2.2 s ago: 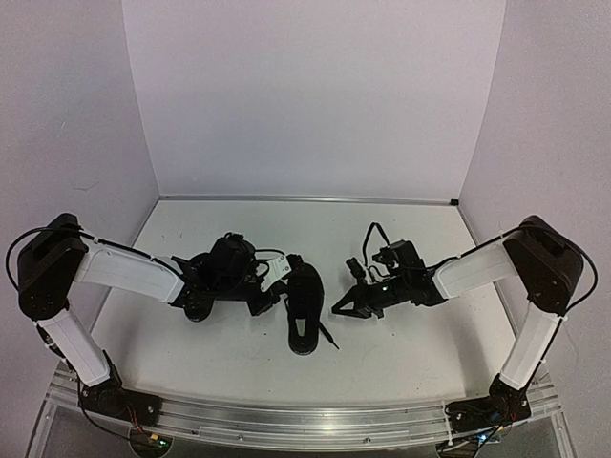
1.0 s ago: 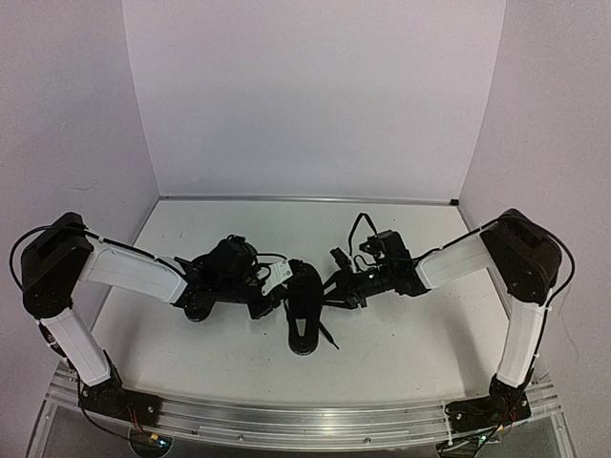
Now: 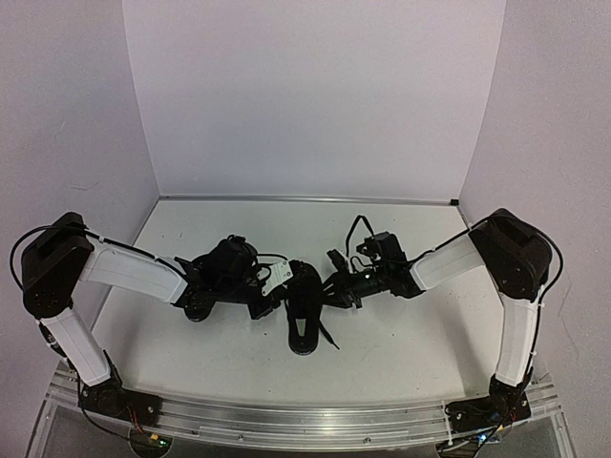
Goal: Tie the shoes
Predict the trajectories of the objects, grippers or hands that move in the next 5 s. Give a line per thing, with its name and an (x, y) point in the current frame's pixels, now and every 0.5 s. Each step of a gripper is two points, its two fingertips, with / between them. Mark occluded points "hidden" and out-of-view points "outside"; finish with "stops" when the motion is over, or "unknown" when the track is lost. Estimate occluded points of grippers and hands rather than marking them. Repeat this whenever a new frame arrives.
left gripper: (295, 293)/(295, 290) (290, 292)/(290, 289) (283, 291)/(283, 288) (281, 290)/(280, 288) (282, 292)/(281, 288) (287, 294)/(284, 288) (302, 305)/(298, 298) (305, 302)/(301, 295) (301, 294)/(300, 291) (296, 288)/(295, 286) (288, 281)/(287, 278)
right gripper: (312, 300)/(312, 297) (323, 303)/(323, 300) (334, 309)/(334, 306) (341, 312)/(341, 309) (341, 312)/(341, 309) (336, 310)/(335, 306) (334, 301)/(334, 297) (324, 305)/(324, 302) (318, 315)/(318, 308) stops

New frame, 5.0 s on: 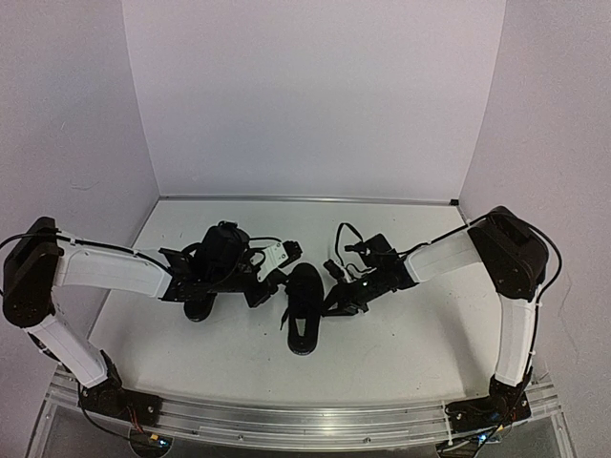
left gripper: (288, 280)/(287, 277) (276, 300)/(275, 297) (272, 306)/(269, 302) (285, 296)/(282, 289) (288, 296)/(286, 288) (287, 277)/(286, 273) (281, 277)/(280, 274) (278, 279)/(277, 276) (276, 279)/(275, 276) (274, 280)/(273, 277) (282, 282)/(280, 277)
right gripper: (320, 315)/(319, 310) (319, 308)/(318, 304) (319, 311)/(318, 307) (319, 311)/(318, 307) (319, 311)/(318, 307) (321, 314)/(320, 311) (327, 318)/(326, 315) (331, 321)/(330, 318) (333, 322)/(332, 318) (335, 323)/(334, 319) (323, 301)/(319, 295)

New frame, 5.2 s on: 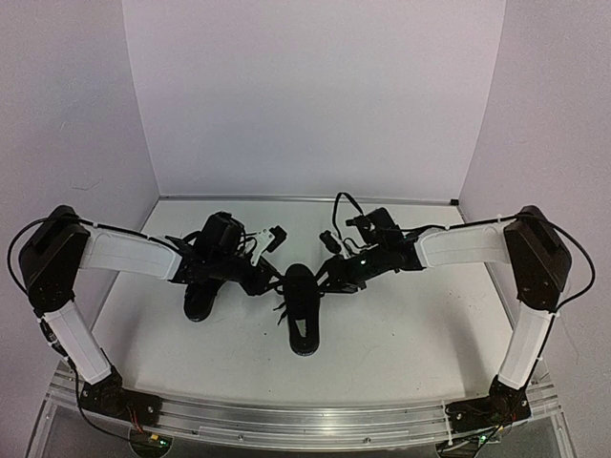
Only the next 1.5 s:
left gripper: (285, 282)/(283, 277) (259, 250)/(257, 244) (208, 225)/(207, 219) (206, 270)/(205, 264)
right gripper: (317, 291)/(311, 283) (337, 262)/(334, 257) (372, 239)/(371, 236) (368, 297)/(368, 293)

